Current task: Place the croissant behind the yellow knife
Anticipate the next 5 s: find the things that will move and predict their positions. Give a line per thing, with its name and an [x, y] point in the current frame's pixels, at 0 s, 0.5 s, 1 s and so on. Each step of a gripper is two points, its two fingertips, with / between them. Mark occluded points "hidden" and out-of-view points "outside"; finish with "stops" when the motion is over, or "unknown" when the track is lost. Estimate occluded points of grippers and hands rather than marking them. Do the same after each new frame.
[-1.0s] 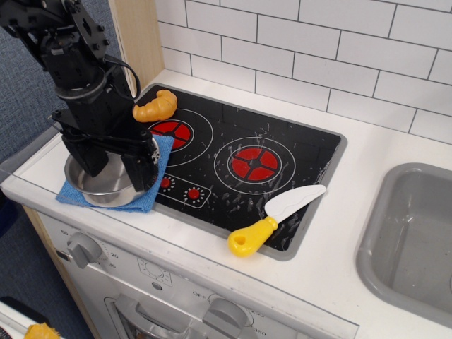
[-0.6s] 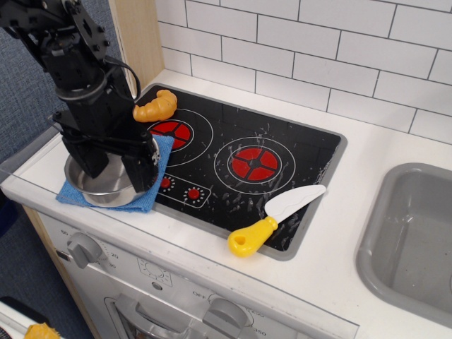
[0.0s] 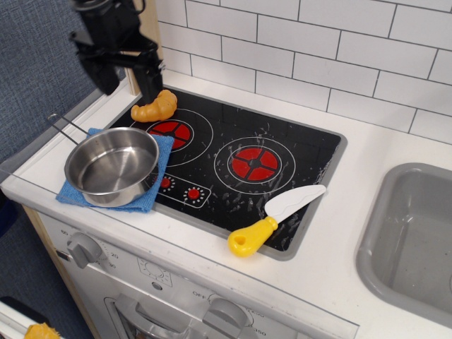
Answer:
orange toy croissant: [156, 108] [156, 108] [157, 108] [164, 97] [220, 90] [278, 120] [321, 139] [320, 145] [320, 150] stops
black robot gripper: [109, 93]/[151, 100] [137, 102]/[173, 114] [154, 105]/[180, 118] [160, 91]/[188, 103] [220, 86]/[246, 95] [276, 117]/[305, 128] [317, 136]/[347, 150] [315, 124]/[352, 142] [312, 112]/[357, 133] [293, 117]/[340, 138] [273, 123]/[323, 144]

